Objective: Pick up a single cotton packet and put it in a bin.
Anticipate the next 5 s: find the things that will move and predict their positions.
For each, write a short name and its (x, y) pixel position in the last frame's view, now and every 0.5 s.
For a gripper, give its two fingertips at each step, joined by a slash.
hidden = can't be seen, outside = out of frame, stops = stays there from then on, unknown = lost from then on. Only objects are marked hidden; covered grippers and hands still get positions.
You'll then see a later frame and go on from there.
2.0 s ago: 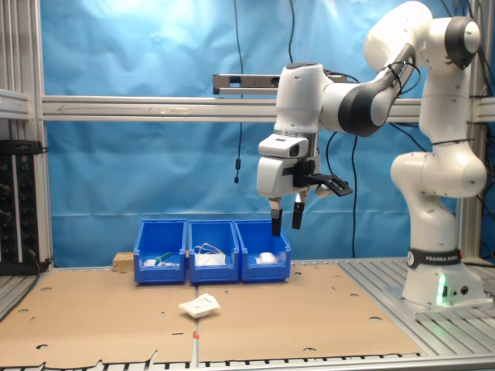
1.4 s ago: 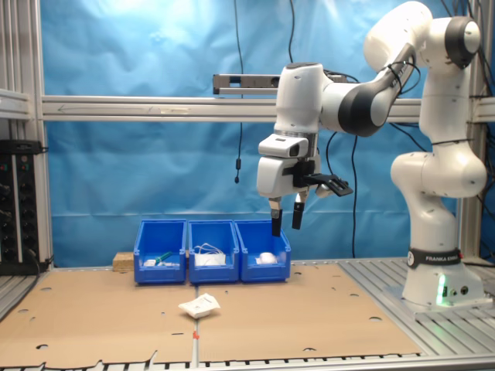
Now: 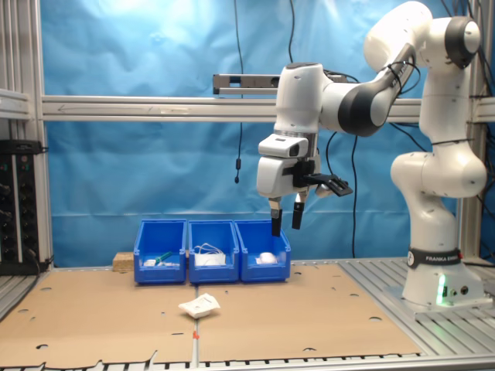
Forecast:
robot gripper: (276, 236)/(296, 228) (259, 240)/(282, 232) (242, 244)/(267, 236) (221, 264)/(247, 254) (201, 279)/(227, 270) (181, 277)/(205, 268) (178, 282)/(201, 274) (180, 289)/(203, 279) (189, 296)/(211, 286) (192, 307)/(214, 297) (194, 322)/(216, 311)

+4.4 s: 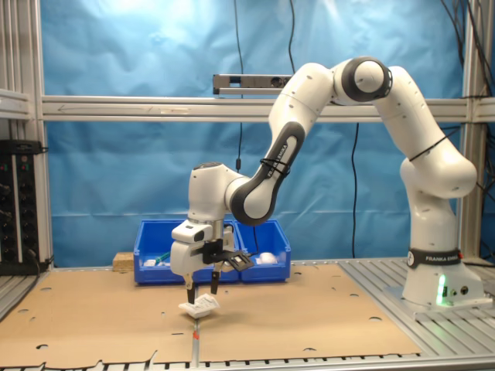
robot gripper: (191, 304)/(213, 294) (195, 322)/(217, 311) (192, 321)/(213, 311) (184, 313)/(207, 305) (176, 306)/(200, 299) (175, 305)/(199, 298) (178, 311)/(201, 303) (182, 318)/(205, 308) stops

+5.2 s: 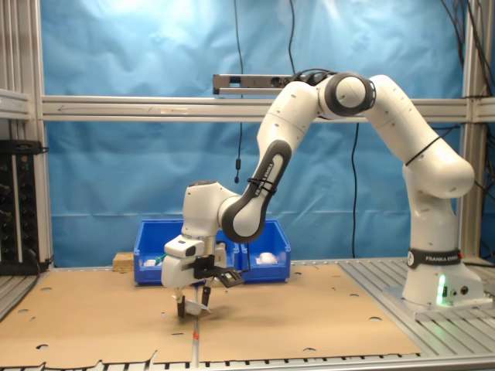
white cotton packet: (194, 307) (194, 307) (194, 305) (196, 302) (197, 301) (198, 296) (198, 262) (204, 211) (223, 187) (237, 192) (252, 197)
robot gripper: (182, 318)/(205, 308) (182, 318)/(205, 308) (183, 317)/(203, 309) (189, 315)/(197, 311) (191, 315)/(195, 312) (191, 310)/(195, 308) (192, 275)/(196, 274) (198, 224)/(202, 222) (219, 199)/(223, 197) (234, 203)/(238, 201) (249, 207)/(253, 206)

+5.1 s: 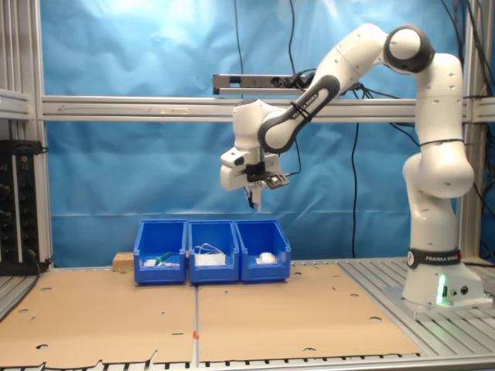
white cotton packet: (254, 198) (254, 196) (254, 195) (254, 195) (254, 195) (258, 209) (265, 234) (271, 258) stops
robot gripper: (252, 208)/(256, 206) (250, 207)/(254, 205) (250, 206)/(254, 204) (250, 206)/(254, 204) (250, 206)/(255, 204) (247, 207)/(257, 203) (244, 207)/(260, 202) stops

